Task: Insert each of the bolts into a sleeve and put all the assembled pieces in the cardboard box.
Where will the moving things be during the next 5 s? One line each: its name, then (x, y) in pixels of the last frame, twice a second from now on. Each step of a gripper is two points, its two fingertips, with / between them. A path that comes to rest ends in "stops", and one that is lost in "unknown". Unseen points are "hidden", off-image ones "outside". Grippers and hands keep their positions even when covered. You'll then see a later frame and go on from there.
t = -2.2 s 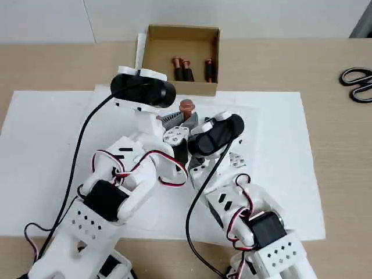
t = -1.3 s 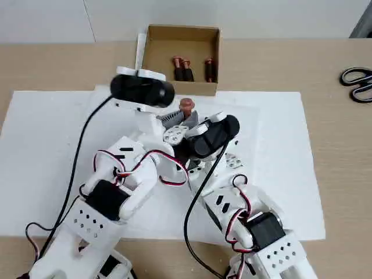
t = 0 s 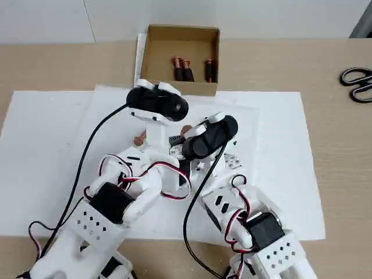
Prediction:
copper bolt: (187, 139) (189, 148) (211, 136) (214, 80) (201, 45) (197, 60) (197, 65) (198, 69) stops
black sleeve: hidden hidden (220, 135) (214, 84) (202, 42) hidden hidden (197, 67) stops
left gripper: (184, 137)/(195, 138) (184, 139)/(199, 146) (132, 144)/(161, 145) (99, 145)/(136, 140) (100, 144)/(136, 139) (103, 139)/(137, 135) (103, 139)/(137, 135) (103, 140)/(137, 136) stops
right gripper: (183, 148)/(196, 144) (183, 149)/(196, 145) (203, 139)/(218, 135) (206, 85)/(221, 82) (194, 47)/(207, 44) (193, 60)/(206, 58) (200, 55)/(217, 52) (211, 51)/(231, 48) (228, 64)/(252, 60) (231, 107)/(254, 102) (219, 111)/(238, 107)

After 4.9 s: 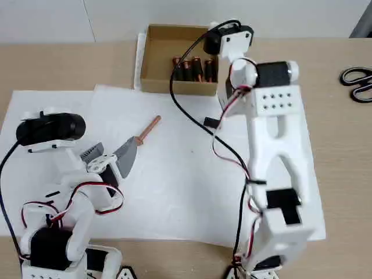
right gripper: (221, 108)/(241, 106) (210, 123)/(228, 110) (209, 125)/(227, 113) (207, 127)/(225, 115) (214, 129)/(233, 121) (216, 130)/(234, 132) (216, 131)/(234, 138) (216, 128)/(234, 138) (218, 133)/(237, 139) (220, 135)/(236, 138) (221, 135)/(234, 137)

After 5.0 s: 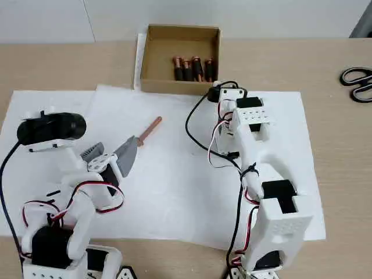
copper bolt: (148, 131) (148, 131) (148, 131) (143, 131) (141, 132) (146, 128) (147, 142) stops
white paper sheet: (166, 168) (166, 168) (166, 168) (160, 166) (156, 167) stops
left gripper: (101, 142)/(135, 136) (108, 128)/(138, 126) (129, 137)/(151, 142) (134, 134)/(148, 139) (135, 133)/(145, 138) (138, 125)/(138, 135) (137, 136)/(136, 146) (133, 119)/(136, 130) (124, 108)/(145, 110) (131, 140)/(150, 121) (135, 147)/(147, 132)
right gripper: (221, 135)/(234, 137) (224, 130)/(237, 131) (238, 126)/(251, 127) (238, 126)/(251, 127) (238, 126)/(251, 127) (238, 126)/(252, 127) (256, 117)/(270, 119) (261, 113)/(275, 115) stops

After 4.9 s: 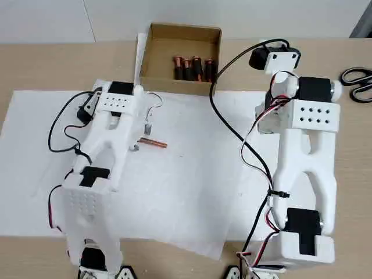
copper bolt: (147, 141) (146, 135) (145, 126) (150, 110) (165, 102) (187, 101) (200, 109) (201, 112) (199, 115) stops
black sleeve: hidden hidden hidden (269, 124) (263, 149) hidden hidden hidden hidden hidden hidden
white paper sheet: (155, 168) (151, 172) (148, 176) stops
left gripper: (134, 149)/(147, 133) (136, 136)/(146, 126) (138, 121)/(147, 116) (144, 101)/(156, 100) (161, 94)/(174, 94) (183, 94)/(196, 95) (197, 103)/(209, 104) (197, 106)/(210, 108) (195, 109)/(207, 110) stops
right gripper: (261, 112)/(275, 114) (259, 112)/(273, 114) (260, 112)/(274, 113) (261, 127)/(276, 124) (241, 148)/(256, 145) (215, 149)/(229, 145) (201, 152)/(215, 147) (197, 153)/(211, 148) stops

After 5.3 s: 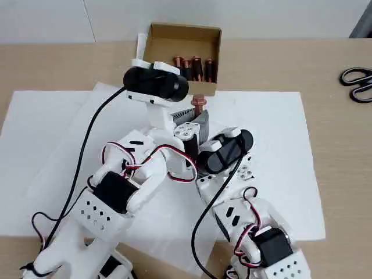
copper bolt: (198, 113) (195, 110) (197, 111) (198, 118) (196, 126) (195, 134) (195, 142) (206, 153) (213, 153) (213, 91) (196, 76)
black sleeve: hidden (202, 148) hidden hidden hidden hidden hidden (206, 157) (213, 157) (214, 94) (197, 80)
left gripper: (195, 109)/(207, 110) (191, 105)/(203, 105) (194, 107)/(206, 108) (194, 114)/(206, 115) (193, 122)/(204, 123) (191, 130)/(203, 132) (191, 141)/(202, 144) (169, 153)/(198, 167) (146, 146)/(177, 162) (121, 144)/(153, 156) (114, 137)/(148, 148)
right gripper: (196, 153)/(210, 148) (196, 153)/(210, 148) (196, 153)/(210, 148) (195, 153)/(209, 148) (193, 154)/(206, 148) (191, 154)/(205, 149) (191, 155)/(205, 150) (199, 157)/(213, 152) (206, 157)/(220, 152) (207, 97)/(221, 92) (200, 76)/(218, 69)

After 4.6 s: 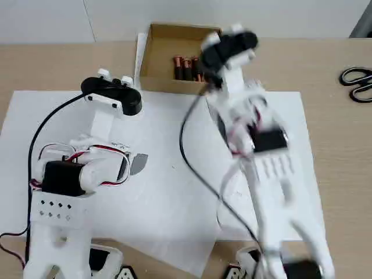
copper bolt: (213, 79) (191, 75) (170, 71) (153, 67) stops
black sleeve: (214, 82) (192, 79) (171, 76) (153, 74) stops
left gripper: (116, 144)/(148, 155) (114, 135)/(148, 146) (112, 126)/(148, 138) (109, 122)/(146, 133) (101, 136)/(141, 146) (92, 150)/(135, 159) (104, 154)/(141, 164) (122, 157)/(149, 167) (129, 158)/(153, 168) stops
right gripper: (207, 85)/(221, 80) (198, 73)/(217, 66) (189, 62)/(214, 53) (188, 60)/(218, 50) (216, 98)/(254, 89) (244, 136)/(289, 128) (249, 153)/(286, 147) (248, 164)/(273, 161) (247, 171)/(267, 168) (247, 174)/(264, 172) (247, 176)/(262, 174)

